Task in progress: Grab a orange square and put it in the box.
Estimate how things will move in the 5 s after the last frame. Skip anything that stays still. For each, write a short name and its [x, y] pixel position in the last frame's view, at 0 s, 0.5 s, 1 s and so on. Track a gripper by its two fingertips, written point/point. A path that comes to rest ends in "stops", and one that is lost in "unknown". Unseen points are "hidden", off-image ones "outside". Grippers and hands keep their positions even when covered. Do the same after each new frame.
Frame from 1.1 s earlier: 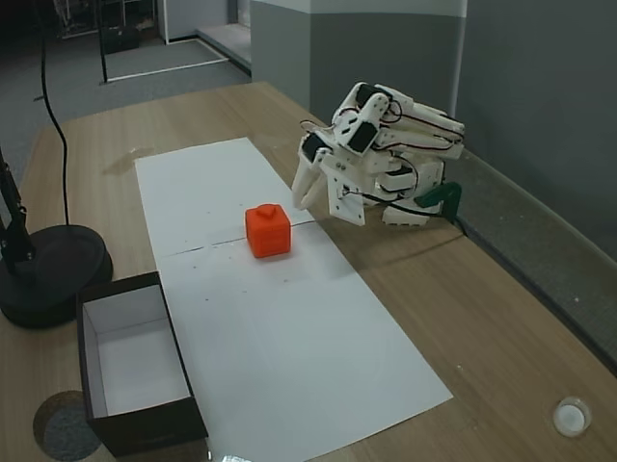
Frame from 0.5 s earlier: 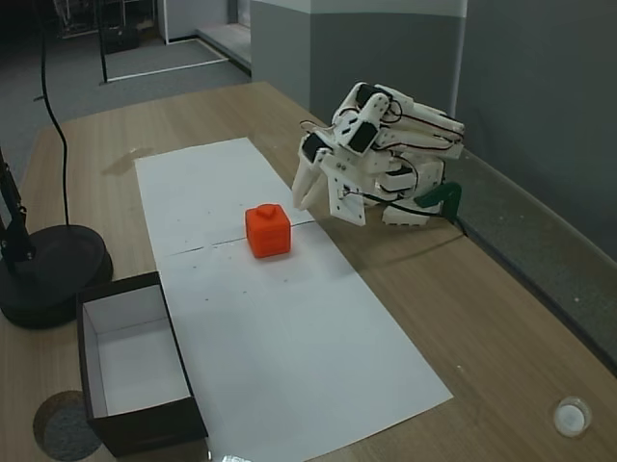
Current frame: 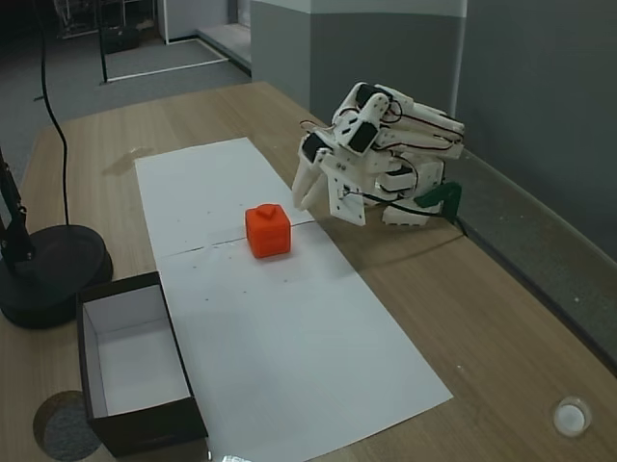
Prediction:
orange cube: [268, 231] [268, 231] [268, 231] [268, 231] [268, 231] [268, 231] [263, 223] [249, 204] [190, 215] [136, 279] [132, 301]
white robot gripper: [296, 206]/[301, 209] [296, 206]/[301, 209] [296, 206]/[301, 209] [288, 197]/[293, 200] [268, 178]/[287, 190] [244, 187]/[290, 202] [234, 214]/[282, 211] [229, 192]/[270, 191] [170, 195]/[214, 204] [110, 262]/[158, 269] [133, 242]/[178, 249]

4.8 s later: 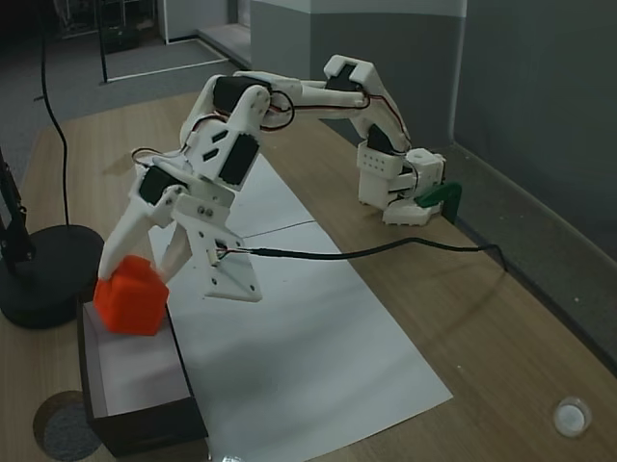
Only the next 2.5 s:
orange cube: [131, 297] [134, 307] [137, 317] [139, 324] stops
white robot gripper: [102, 279]/[154, 287] [179, 185]/[213, 193] [256, 91]/[272, 99] [312, 33]/[314, 41] [286, 119]/[289, 125] [265, 187]/[269, 192]

